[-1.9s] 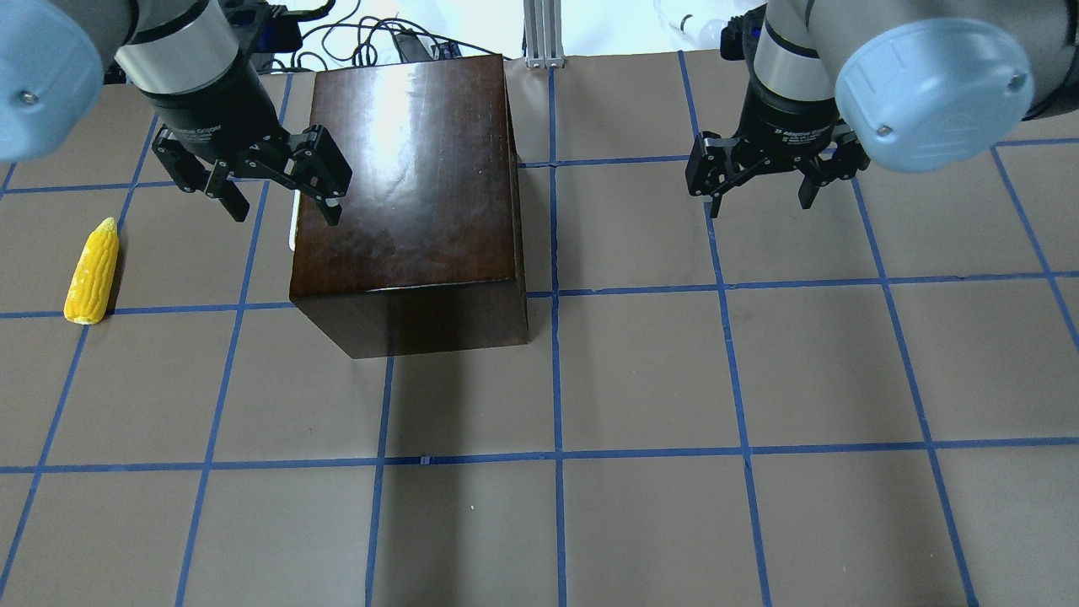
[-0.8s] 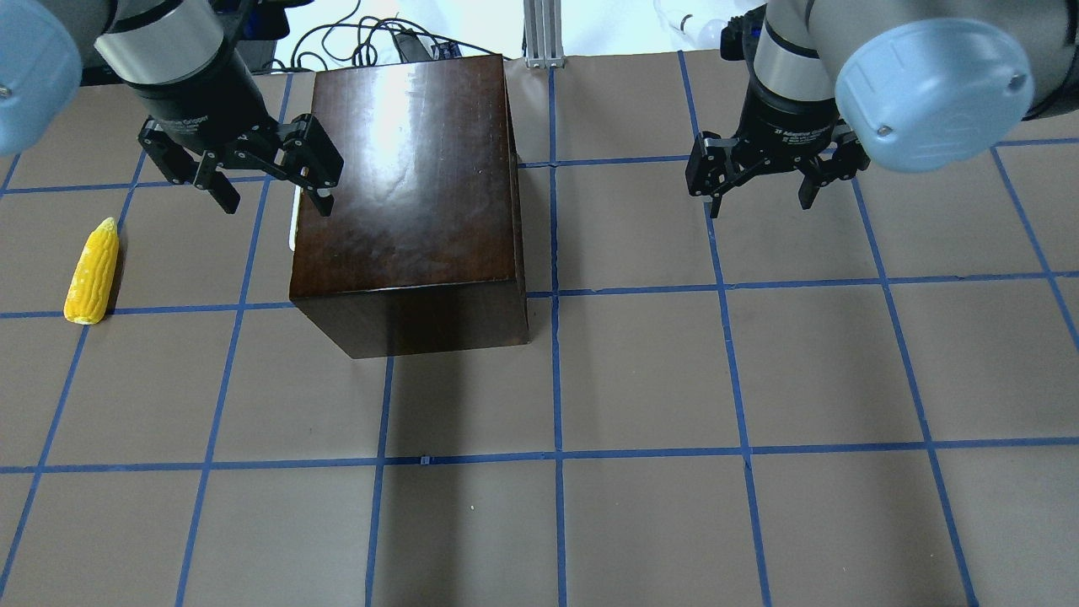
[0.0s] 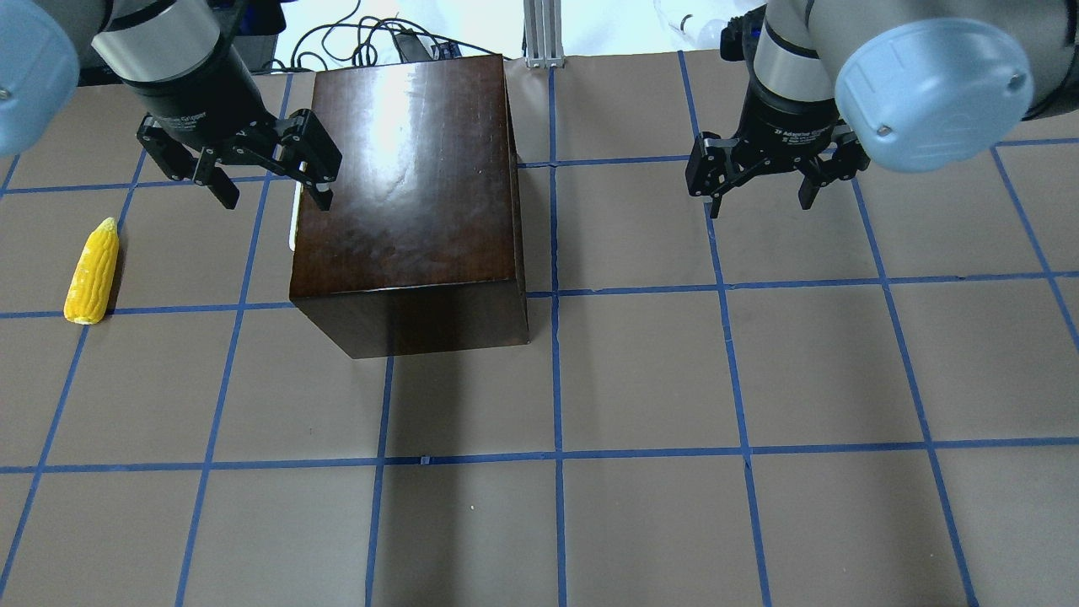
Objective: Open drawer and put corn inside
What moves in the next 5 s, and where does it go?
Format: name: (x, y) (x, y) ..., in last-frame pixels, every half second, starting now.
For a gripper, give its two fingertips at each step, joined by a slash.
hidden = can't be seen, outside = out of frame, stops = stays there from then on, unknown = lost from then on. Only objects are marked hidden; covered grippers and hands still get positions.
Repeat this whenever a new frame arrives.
robot's left gripper: (240, 203)/(325, 203) (231, 202)/(315, 201) (172, 179)/(253, 175) (114, 166)/(185, 161) (145, 175)/(205, 166) (177, 181)/(232, 168) (212, 191)/(261, 177) (242, 205)/(288, 192) (254, 209)/(299, 195) (259, 213)/(303, 200) (265, 222)/(308, 209)

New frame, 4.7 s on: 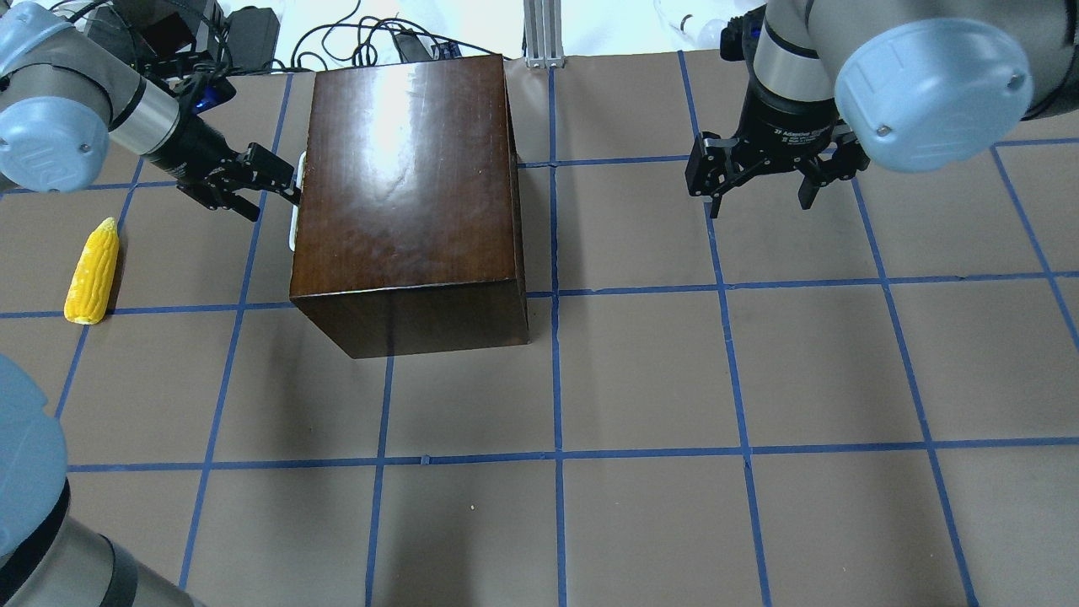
wooden drawer with white handle: (386, 216) (386, 216) (385, 216) (380, 216) (375, 216) (373, 216) (363, 216) (351, 216) (336, 216) (320, 217) (306, 218)
robot's left gripper: (261, 216)/(305, 203) (267, 223)/(309, 210) (266, 220)/(308, 209) (260, 218)/(303, 206) (254, 214)/(297, 202) (253, 213)/(295, 204) (242, 216)/(285, 208) (230, 219)/(272, 211) (219, 220)/(262, 214) (203, 215)/(245, 211) (185, 218)/(227, 218)

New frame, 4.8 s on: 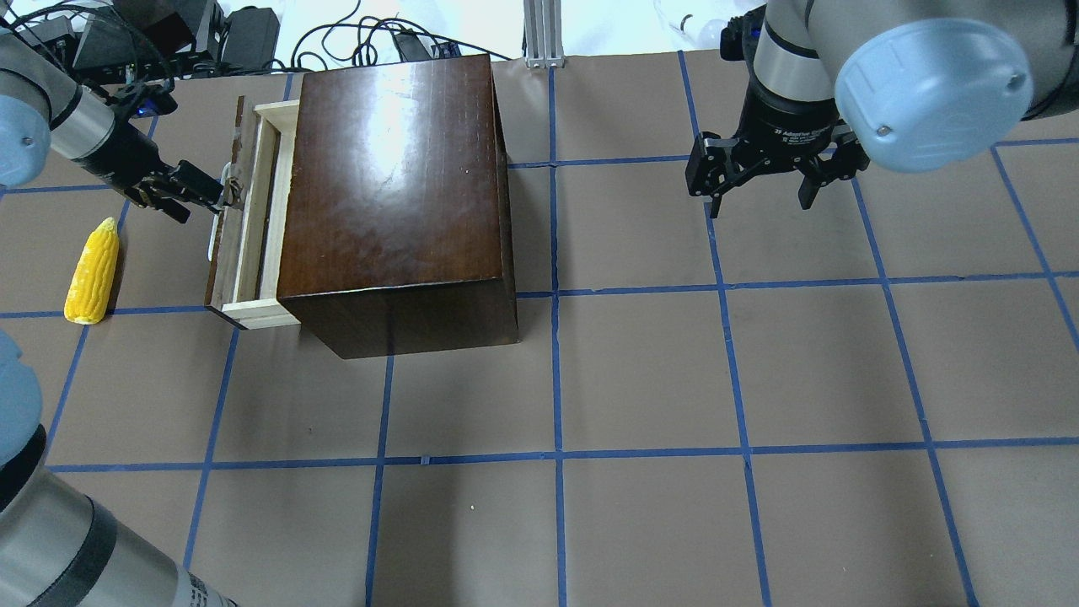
wooden drawer with white handle: (310, 217) (298, 218) (286, 219) stops
robot's left gripper: (189, 219)/(231, 217) (175, 219)/(217, 220) (161, 220)/(202, 223) (150, 215)/(192, 218) (81, 200)/(127, 201) (20, 213)/(73, 216) (32, 241)/(85, 244) (38, 264)/(93, 264) (48, 276)/(104, 270) (60, 282)/(113, 274) (78, 284)/(108, 279)

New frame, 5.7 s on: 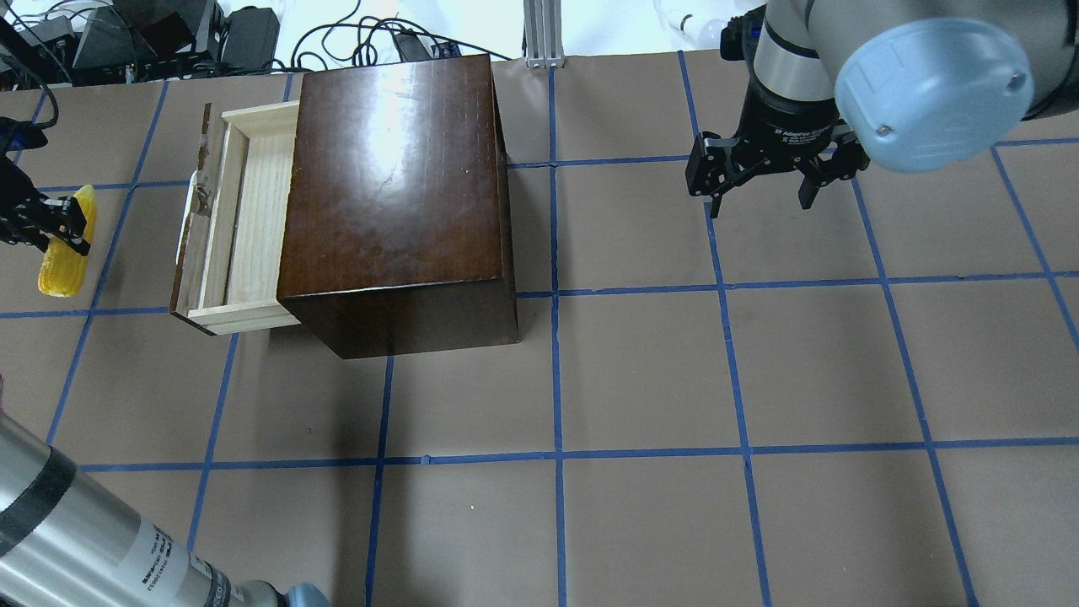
yellow corn cob: (69, 243) (58, 192) (86, 149) (142, 135) (200, 134) (228, 163) (241, 183) (251, 196) (258, 201) stops
robot's left gripper: (60, 254)/(86, 251) (52, 202)/(70, 201) (78, 157)/(96, 156) (134, 141)/(152, 139) (197, 145)/(214, 140) (227, 178)/(244, 174) (238, 202)/(254, 198) (247, 209)/(265, 205) (226, 201)/(280, 186) (200, 168)/(263, 153) (188, 125)/(260, 112)

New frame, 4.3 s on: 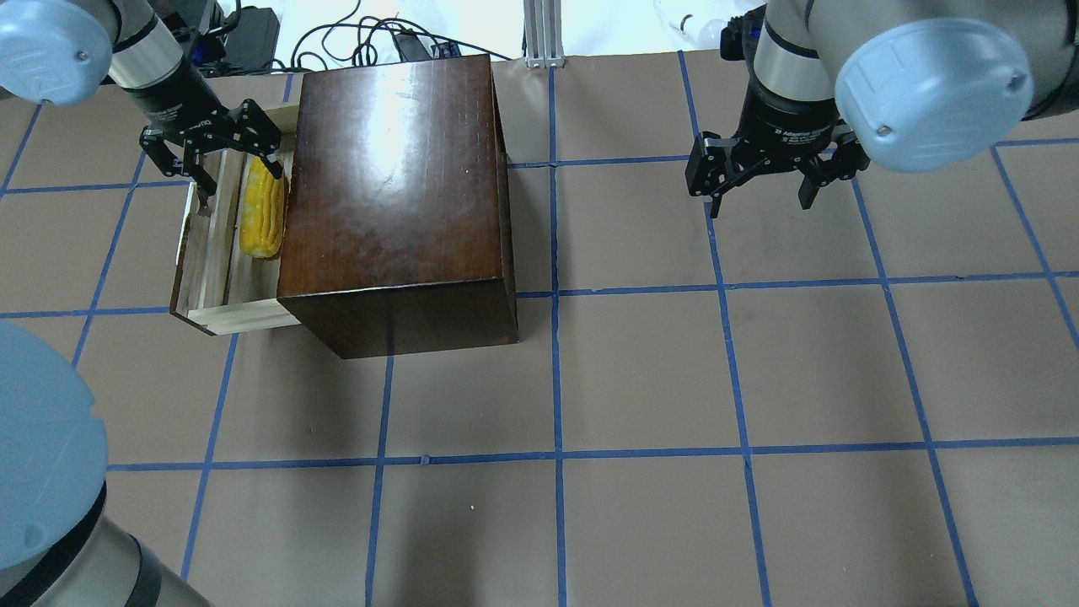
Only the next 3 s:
robot's left gripper: (216, 189)/(277, 174) (177, 140)/(245, 123) (217, 117)/(292, 110) (256, 153)/(332, 149) (259, 182)/(338, 177) (266, 197)/(345, 193) (267, 206)/(346, 202)

